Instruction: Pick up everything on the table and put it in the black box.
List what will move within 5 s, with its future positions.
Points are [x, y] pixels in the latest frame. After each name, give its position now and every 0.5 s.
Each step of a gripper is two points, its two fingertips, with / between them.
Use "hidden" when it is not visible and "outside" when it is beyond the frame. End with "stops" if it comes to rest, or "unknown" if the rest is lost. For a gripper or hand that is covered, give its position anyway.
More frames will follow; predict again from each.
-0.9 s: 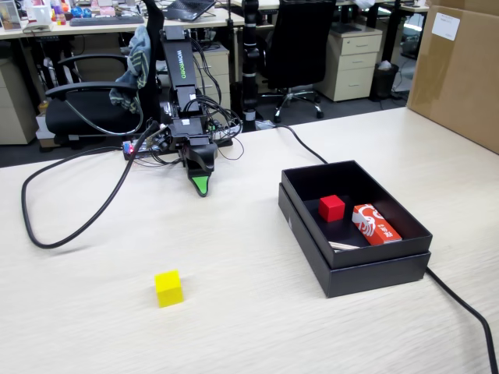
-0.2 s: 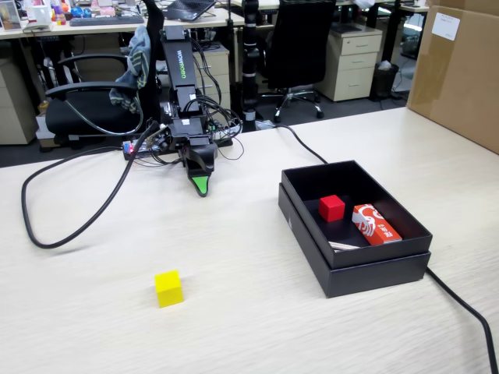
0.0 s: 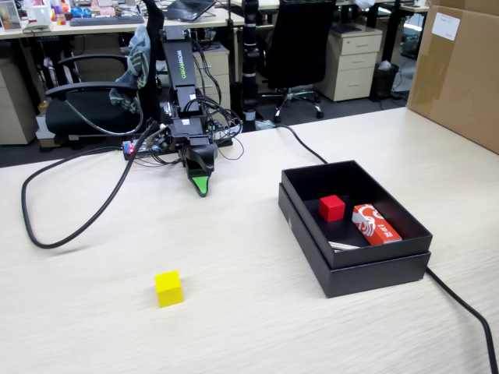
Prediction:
yellow cube: [168, 288] [168, 288] [168, 288] [168, 288] [168, 288] [168, 288] [168, 288] [168, 288] [168, 286] [166, 269] [188, 211]
robot gripper: [203, 195]/[211, 171] [204, 195]/[211, 171] [204, 195]/[211, 171] [200, 182]/[207, 172] [179, 196]/[181, 198] [166, 226]/[166, 243] [168, 260]/[170, 286] [167, 271]/[169, 298] [167, 271]/[168, 298] [165, 262]/[164, 285] [185, 208]/[187, 224]

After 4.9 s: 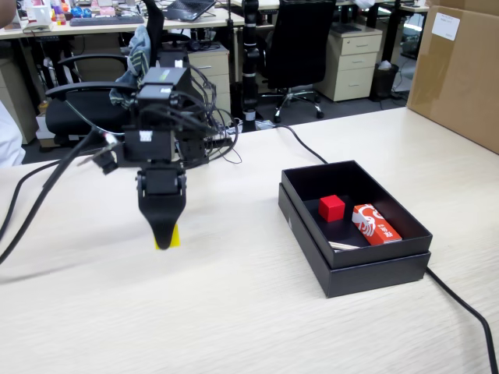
yellow cube: [166, 233] [274, 122] [297, 163] [315, 200] [313, 218] stops
robot gripper: [165, 228]/[164, 249] [266, 132]/[281, 128] [291, 169]/[305, 171] [311, 198]/[326, 206] [301, 195]/[321, 201] [259, 172]/[272, 163] [223, 157]/[231, 135] [215, 176]/[222, 154] [207, 196]/[213, 173] stops

